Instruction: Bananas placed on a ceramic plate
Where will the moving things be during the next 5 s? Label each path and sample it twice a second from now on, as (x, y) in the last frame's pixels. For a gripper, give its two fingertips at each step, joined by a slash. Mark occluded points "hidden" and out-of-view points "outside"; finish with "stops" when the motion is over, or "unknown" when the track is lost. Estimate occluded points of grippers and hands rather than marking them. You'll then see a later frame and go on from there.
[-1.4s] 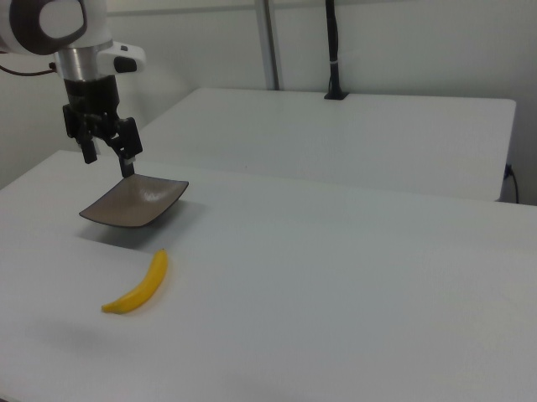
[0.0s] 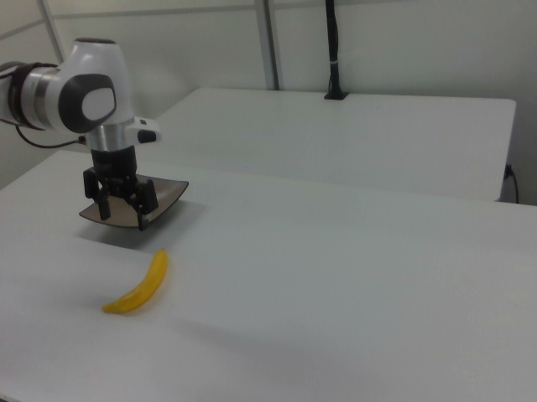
yellow banana: (144, 289) (144, 289) (144, 289) (144, 289) (144, 289) (139, 272) (133, 253) (124, 217) (117, 176) (123, 170) (130, 179)
gripper: (143, 229)/(108, 220) (153, 251)/(120, 242) (163, 276)/(130, 269) (165, 285)/(133, 278) (162, 287)/(138, 282) (156, 289)/(145, 287) (151, 274)/(139, 272) (141, 213)/(129, 211) (130, 178)/(118, 175) (135, 167)/(126, 161) (148, 166)/(141, 158)

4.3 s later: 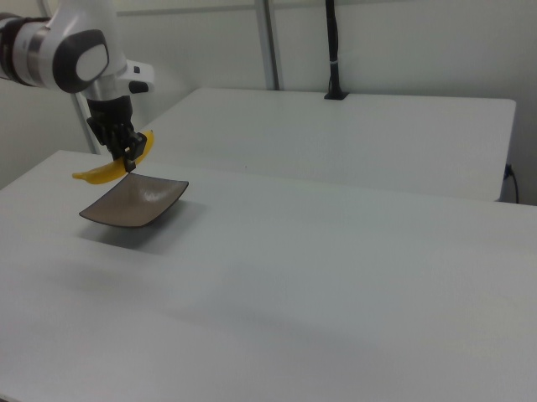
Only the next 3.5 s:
yellow banana: (120, 166) (127, 175) (134, 184) (139, 192) (140, 197) (140, 202) stops
gripper: (131, 171)/(121, 166) (143, 162)/(136, 154) (145, 179)/(139, 171) (144, 202)/(138, 195) (142, 209)/(135, 201) (147, 210)/(128, 187) (145, 178)/(119, 163) (123, 164)/(94, 152)

